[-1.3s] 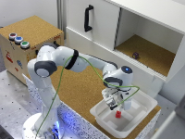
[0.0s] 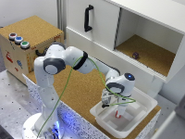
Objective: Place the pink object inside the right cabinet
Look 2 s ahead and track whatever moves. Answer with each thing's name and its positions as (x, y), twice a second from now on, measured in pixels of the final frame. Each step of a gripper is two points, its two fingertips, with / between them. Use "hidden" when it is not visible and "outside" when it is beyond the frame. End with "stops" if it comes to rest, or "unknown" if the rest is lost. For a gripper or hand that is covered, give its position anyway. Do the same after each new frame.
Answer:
small pink-red block: (118, 114) (119, 112) (124, 102) (134, 87) (141, 74)
gripper: (120, 114)/(121, 105) (121, 111)/(121, 107) (125, 101)/(125, 98) (134, 84)/(132, 81) (145, 70)/(142, 67)

